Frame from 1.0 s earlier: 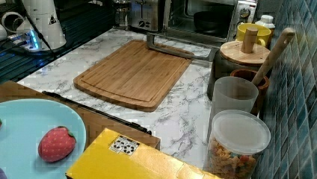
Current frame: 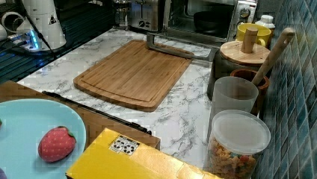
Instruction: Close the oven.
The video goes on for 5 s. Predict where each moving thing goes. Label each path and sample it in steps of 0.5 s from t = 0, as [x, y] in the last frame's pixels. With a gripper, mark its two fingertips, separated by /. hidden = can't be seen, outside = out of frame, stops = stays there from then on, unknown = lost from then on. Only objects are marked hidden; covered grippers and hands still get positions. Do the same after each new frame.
toaster oven door: [186, 44] [186, 44] [186, 44] [186, 44] [186, 44] [186, 44] [186, 44] [186, 44] [186, 44] [187, 40] [189, 36]
robot gripper: outside outside outside [172, 52]/[168, 49] [175, 53]/[170, 49] [177, 53]/[172, 50] [176, 52]/[171, 50] [169, 51]/[164, 49] [165, 50]/[160, 48] [171, 43]/[166, 42] [177, 36]/[172, 35]

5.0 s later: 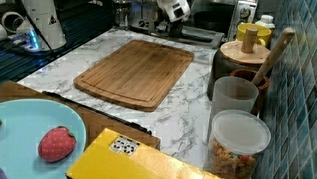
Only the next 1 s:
toaster oven door: [189, 36] [192, 29] [195, 23]
robot gripper: [177, 36]/[172, 35] [183, 24]/[178, 23] [189, 12]/[185, 11]

